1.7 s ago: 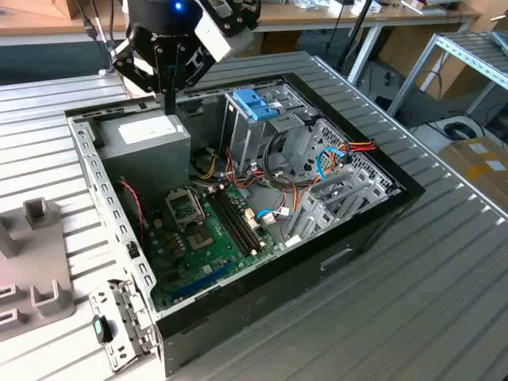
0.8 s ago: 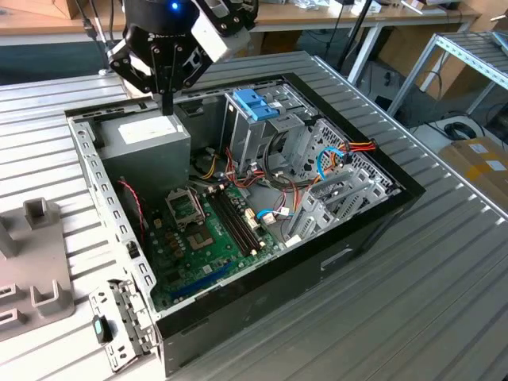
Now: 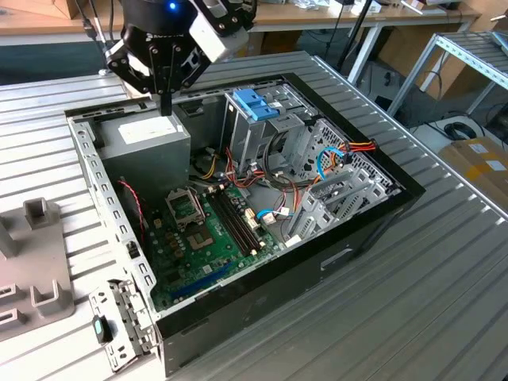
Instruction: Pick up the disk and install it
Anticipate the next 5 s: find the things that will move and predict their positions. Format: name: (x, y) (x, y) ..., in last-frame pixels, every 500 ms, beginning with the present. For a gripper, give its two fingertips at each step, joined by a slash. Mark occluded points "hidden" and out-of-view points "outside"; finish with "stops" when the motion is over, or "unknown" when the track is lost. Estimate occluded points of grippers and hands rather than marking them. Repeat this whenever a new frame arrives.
gripper: (168, 116)/(168, 116) (167, 116)/(167, 116) (166, 116)/(166, 116) (165, 117)/(164, 117) (164, 117)/(163, 117) (162, 117)/(162, 118) (161, 118)/(161, 118) stops

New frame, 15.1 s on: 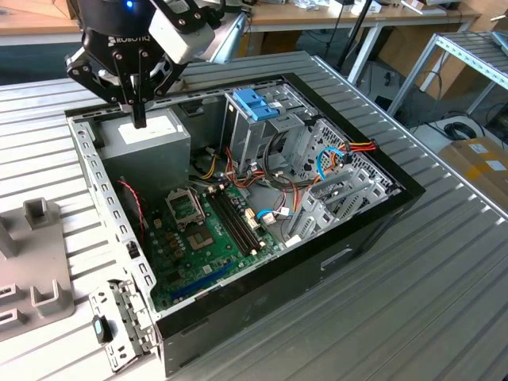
gripper: (143, 129)/(143, 129) (143, 129)/(142, 129) (142, 130)/(141, 130) (140, 131)/(140, 131) (139, 131)/(138, 131) (138, 132)/(137, 132) (136, 133)/(136, 133) (135, 133)/(135, 133) (134, 134)/(134, 134) stops

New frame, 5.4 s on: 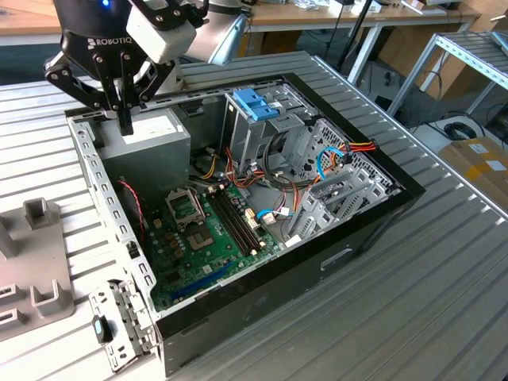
gripper: (131, 136)/(130, 136) (129, 137)/(129, 137) (129, 137)/(128, 138) (127, 138)/(127, 139) (126, 139)/(125, 139) (125, 140)/(124, 140) (123, 141)/(123, 141) (122, 142)/(121, 142) (121, 142)/(120, 142) stops

